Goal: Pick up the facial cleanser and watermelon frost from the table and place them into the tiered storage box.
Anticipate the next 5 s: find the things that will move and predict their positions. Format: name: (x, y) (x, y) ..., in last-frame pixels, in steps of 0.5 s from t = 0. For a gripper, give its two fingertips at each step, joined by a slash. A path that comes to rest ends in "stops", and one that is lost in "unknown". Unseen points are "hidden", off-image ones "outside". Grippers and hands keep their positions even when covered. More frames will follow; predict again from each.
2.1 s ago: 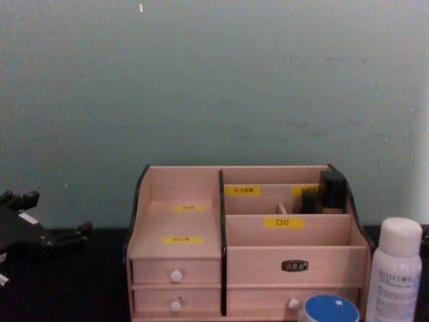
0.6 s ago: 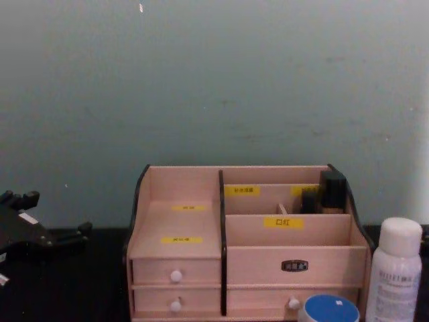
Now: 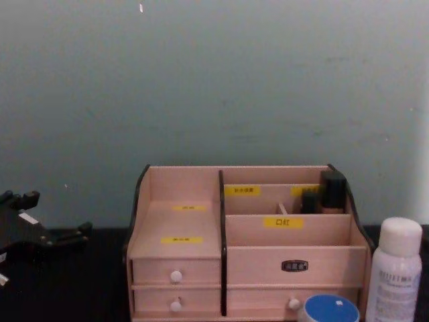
white spray bottle: (395, 276) (395, 276) (395, 276) (395, 276) (395, 276) (395, 276) (395, 276) (400, 270) (407, 259) (400, 237) (368, 198)
robot's right gripper: (428, 240)/outside outside outside (412, 301)/outside (386, 291)/(422, 259) (371, 285)/(406, 254) (372, 283)/(405, 254) (378, 276)/(399, 258) (388, 265)/(410, 248) (415, 203)/outside (383, 138)/(405, 128)

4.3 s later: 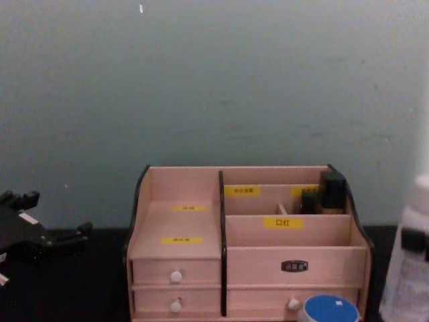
white spray bottle: (412, 252) (381, 214) (350, 175) (318, 143) (290, 140) (279, 146) (275, 155) (271, 163) (267, 173) (267, 182) (264, 189)
robot's right gripper: (409, 232)/outside (401, 154)/(423, 143) (348, 126)/(370, 118) (303, 127)/(324, 119) (277, 123)/(298, 116) (268, 132)/(289, 125) (265, 137)/(285, 130) (258, 144)/(279, 136) (255, 159)/(276, 152) (254, 170)/(274, 162) (253, 171)/(275, 162)

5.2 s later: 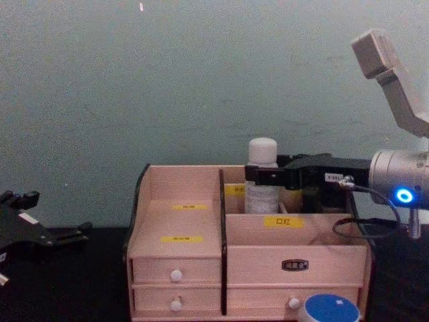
robot's right gripper: (250, 172)/(279, 161) (248, 174)/(282, 160) (258, 154)/(293, 140) (296, 160)/(330, 143) (330, 243)/(359, 213) (337, 305)/(365, 267) outside/(362, 284) outside/(352, 293) outside/(347, 293) outside/(346, 296) outside/(346, 296)

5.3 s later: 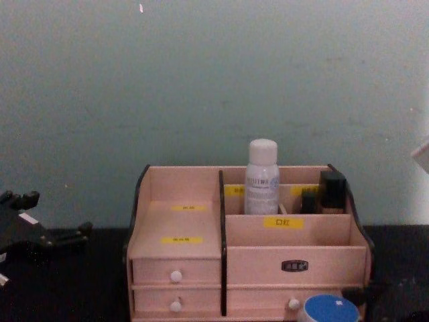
clear jar with blue lid: (330, 317) (330, 317) (330, 317) (330, 317) (331, 298) (332, 267) (300, 214) (254, 189) (216, 178) (193, 178) (184, 190)
robot's right gripper: outside/(346, 295) outside/(343, 298) outside/(341, 301) outside/(341, 301) (326, 317)/(345, 288) (327, 263)/(345, 235) (296, 205)/(317, 182) (245, 183)/(267, 163) (207, 171)/(230, 153) (183, 171)/(207, 154) (174, 184)/(198, 167)

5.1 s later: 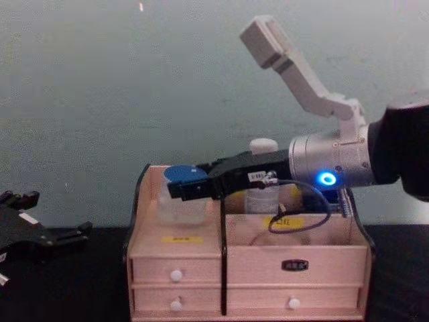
clear jar with blue lid: (183, 195) (187, 204) stops
robot's right gripper: (173, 189)/(197, 172) (178, 198)/(203, 183) (178, 199)/(202, 184) (176, 200)/(205, 183) (173, 202)/(208, 182) (175, 172)/(211, 155) (232, 116)/(271, 103) (329, 110)/(375, 101) (378, 153)/outside (385, 198)/outside (385, 199)/outside

